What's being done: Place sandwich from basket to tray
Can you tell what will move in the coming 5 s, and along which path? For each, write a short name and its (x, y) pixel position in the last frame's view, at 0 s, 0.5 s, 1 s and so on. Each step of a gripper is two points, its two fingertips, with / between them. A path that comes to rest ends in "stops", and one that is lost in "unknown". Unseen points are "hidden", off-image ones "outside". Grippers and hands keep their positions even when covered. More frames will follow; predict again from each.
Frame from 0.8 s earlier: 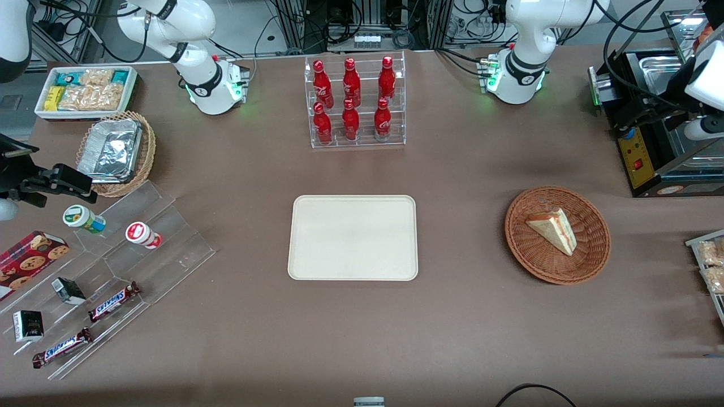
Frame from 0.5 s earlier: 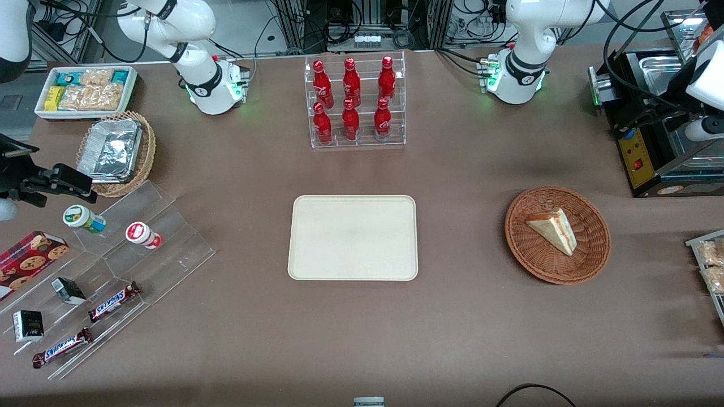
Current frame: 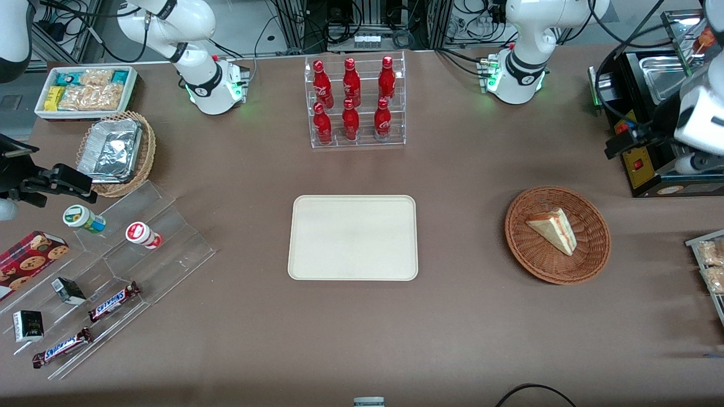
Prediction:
triangular sandwich: (554, 231) (554, 231) (554, 231) (554, 231) (554, 231) (554, 233) (555, 233) (557, 231) (560, 222) (499, 212) (423, 214)
gripper: (610, 154)/(652, 140) (605, 186)/(638, 162) (584, 206)/(607, 179) (567, 218)/(587, 192) (556, 226)/(574, 201) (548, 227)/(565, 203) (545, 226)/(562, 203) (547, 224)/(557, 210) (557, 208)/(561, 203) (493, 188)/(498, 185) (416, 186)/(421, 185)

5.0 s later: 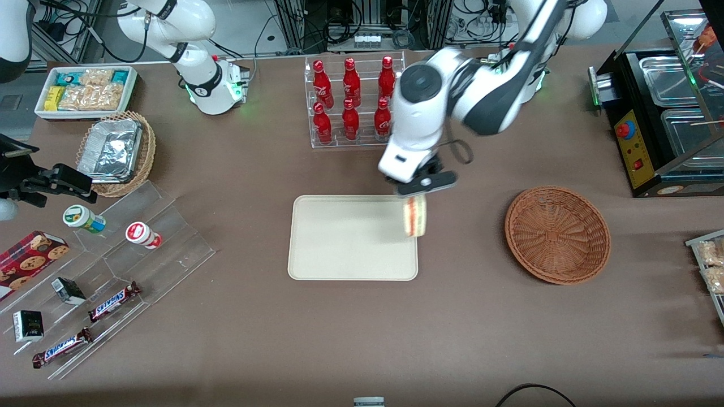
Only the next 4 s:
triangular sandwich: (415, 215) (392, 236) (388, 238) stops
gripper: (410, 189)/(415, 187) (389, 212)/(394, 211) (384, 220)/(388, 219) (381, 221)/(390, 219) (369, 219)/(401, 213) (415, 180)/(453, 168) (518, 136)/(561, 121) (600, 136)/(646, 123) (636, 134)/(681, 122)

